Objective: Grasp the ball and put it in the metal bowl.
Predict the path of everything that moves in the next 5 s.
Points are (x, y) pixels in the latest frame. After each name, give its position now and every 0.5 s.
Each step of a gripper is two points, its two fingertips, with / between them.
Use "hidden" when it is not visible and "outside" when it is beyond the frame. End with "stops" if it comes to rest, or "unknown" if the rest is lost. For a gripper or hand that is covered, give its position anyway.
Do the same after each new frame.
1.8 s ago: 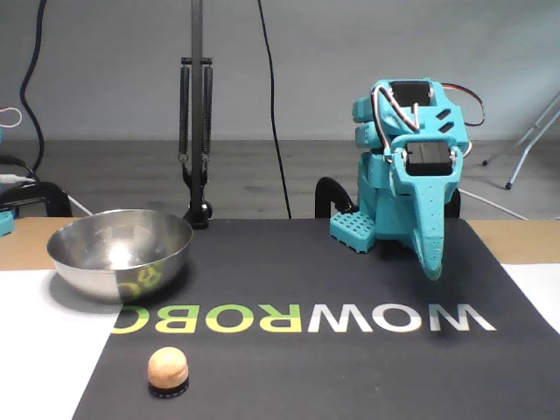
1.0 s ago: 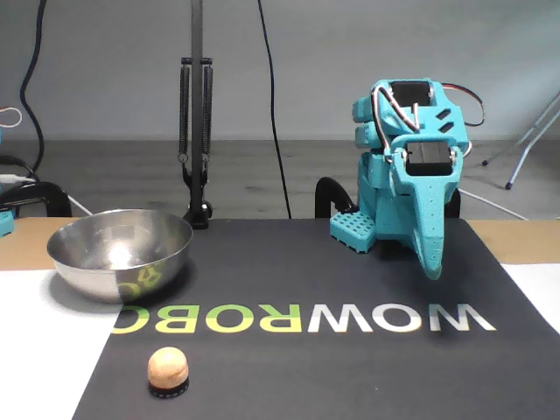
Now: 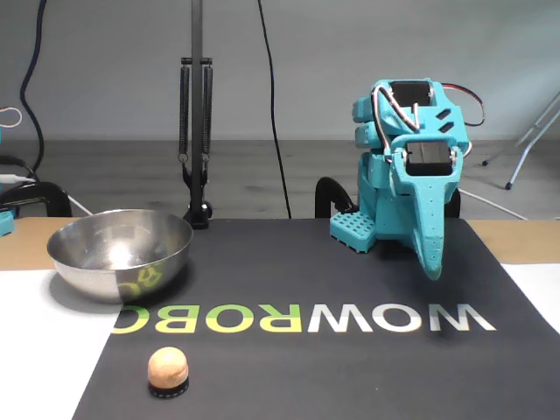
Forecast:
gripper: (432, 273)/(432, 273) (432, 273)/(432, 273) (439, 273)/(439, 273) (440, 273)/(440, 273) (440, 273)/(440, 273) (431, 272)/(431, 272) (427, 235)/(427, 235) (416, 187)/(416, 187) (416, 199)/(416, 199) (415, 242)/(415, 242) (414, 251)/(414, 251)

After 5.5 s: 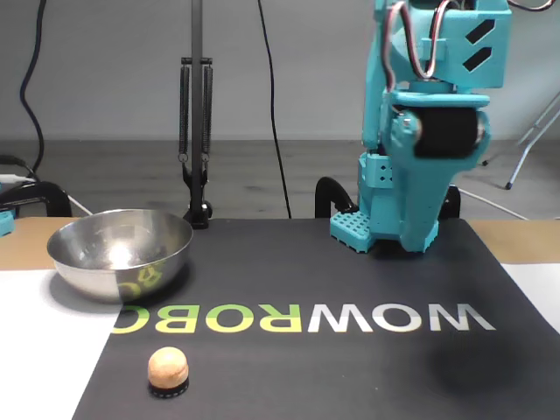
gripper: (411, 250)/(411, 250) (402, 251)/(402, 251) (373, 250)/(373, 250) (347, 247)/(347, 247) (301, 275)/(301, 275) (261, 287)/(261, 287) (231, 280)/(231, 280) (219, 285)/(219, 285) (218, 286)/(218, 286) (219, 287)/(219, 287) (203, 310)/(203, 310)

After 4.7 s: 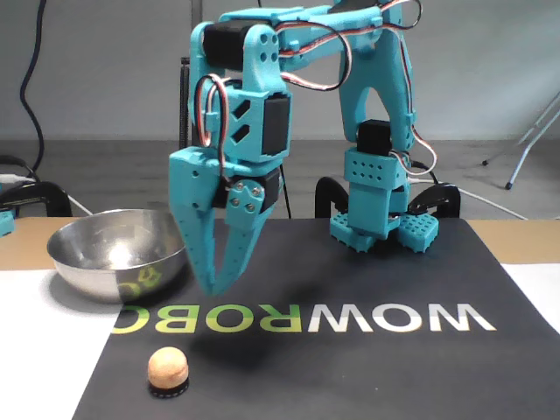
gripper: (216, 293)/(216, 293) (195, 317)/(195, 317) (186, 324)/(218, 332) (186, 325)/(219, 333) (182, 323)/(216, 331) (180, 322)/(215, 331) (180, 320)/(251, 338) (169, 327)/(241, 346) (165, 342)/(236, 362) (157, 348)/(226, 369) (150, 365)/(219, 387)

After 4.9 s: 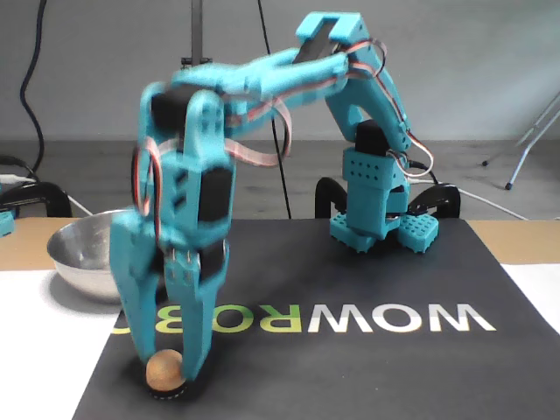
wooden ball with black base: (166, 374) (165, 373) (164, 373) (164, 373) (163, 373) (162, 372) (166, 344) (186, 288) (195, 249) (194, 227) (197, 213)
gripper: (152, 362)/(220, 383) (148, 367)/(216, 389) (149, 368)/(217, 391) (149, 368)/(217, 391) (149, 369)/(206, 388) (149, 369)/(206, 388) (147, 347)/(200, 369) (176, 283)/(229, 302) (189, 246)/(223, 266) (191, 221)/(196, 237) (221, 203)/(215, 220)

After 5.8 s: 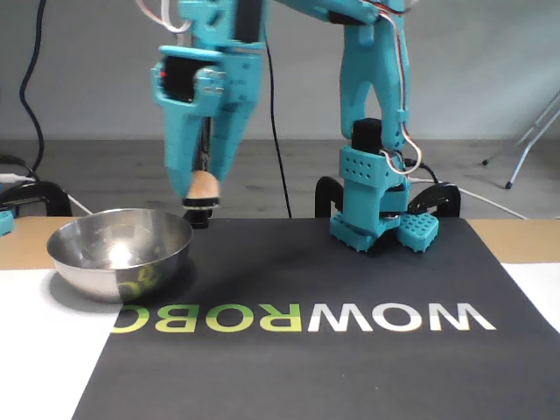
wooden ball with black base: (201, 190) (179, 204) (152, 213) (135, 219) (123, 224) (123, 224) (126, 245) (125, 272) stops
gripper: (210, 193)/(165, 201) (192, 206)/(144, 217) (164, 214)/(113, 223) (135, 224)/(83, 230) (134, 226)/(82, 232) (134, 226)/(82, 232) (134, 225)/(73, 232) (134, 224)/(70, 232) (134, 226)/(100, 230) (133, 221)/(133, 221) (151, 218)/(151, 218)

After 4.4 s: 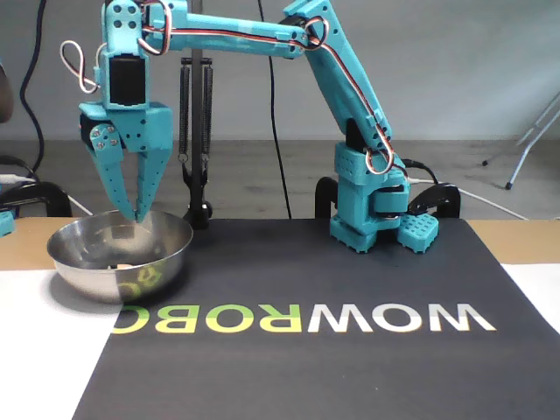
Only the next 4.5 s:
gripper: (133, 221)/(133, 221) (144, 222)/(144, 222) (200, 211)/(200, 211) (315, 212)/(315, 212) (396, 225)/(396, 225) (442, 226)/(442, 226) (460, 227)/(460, 227) (448, 234)/(448, 234) (442, 223)/(442, 223) (437, 247)/(437, 247)

